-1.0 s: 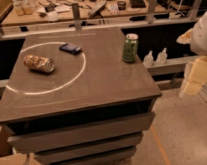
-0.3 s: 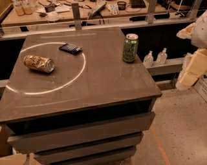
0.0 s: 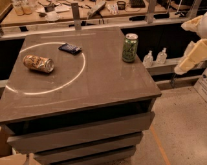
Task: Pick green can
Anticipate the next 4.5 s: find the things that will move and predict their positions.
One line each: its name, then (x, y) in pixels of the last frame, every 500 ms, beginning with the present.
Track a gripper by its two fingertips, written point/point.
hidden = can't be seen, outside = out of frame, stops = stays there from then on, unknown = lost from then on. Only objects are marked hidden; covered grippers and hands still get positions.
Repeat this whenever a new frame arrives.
green soda can: (130, 48) (130, 48) (130, 48) (130, 48) (130, 48) (129, 48) (127, 48) (125, 46) (121, 37) (118, 30)
robot gripper: (177, 71)/(182, 26) (164, 60)/(172, 25) (156, 58)/(165, 28) (151, 61)/(160, 33) (146, 63)/(154, 39) (136, 61)/(143, 40) (126, 59)/(131, 42) (118, 54)/(122, 40) (114, 42)/(118, 32) (112, 34)/(115, 24)

